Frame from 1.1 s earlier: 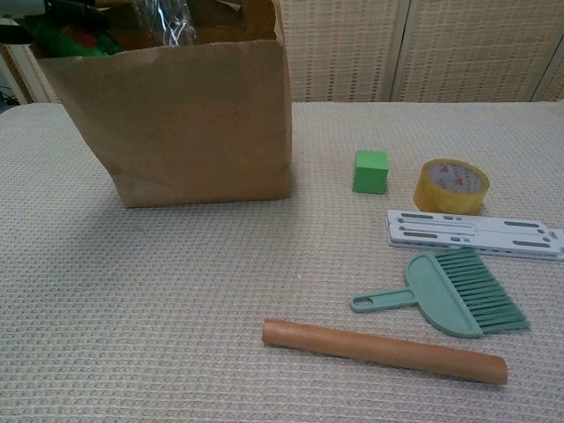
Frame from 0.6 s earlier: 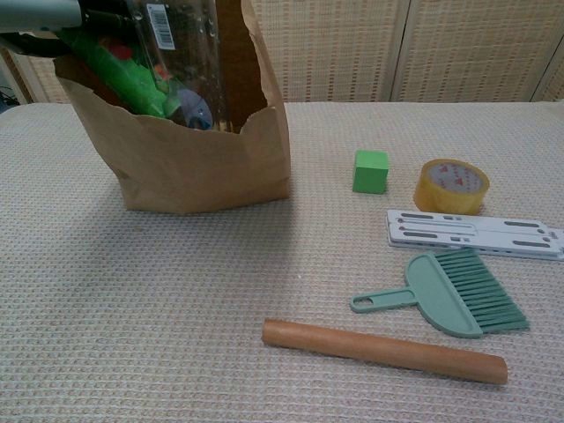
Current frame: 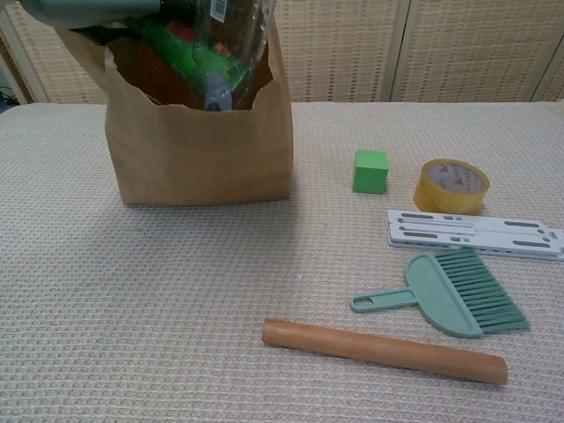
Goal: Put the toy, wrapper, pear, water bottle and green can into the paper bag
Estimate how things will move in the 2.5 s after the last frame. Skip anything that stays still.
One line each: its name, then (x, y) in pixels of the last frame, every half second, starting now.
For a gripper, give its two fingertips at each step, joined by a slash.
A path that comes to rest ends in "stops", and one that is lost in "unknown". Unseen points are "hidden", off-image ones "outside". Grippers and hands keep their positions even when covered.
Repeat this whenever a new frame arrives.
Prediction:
green snack wrapper: (187, 55) (216, 46) hidden hidden hidden hidden
clear plastic water bottle: (224, 60) (225, 58) (236, 67) (235, 75) (226, 76) (226, 76)
robot gripper: (208, 14)/(178, 35) (233, 5)/(206, 27) outside outside outside outside

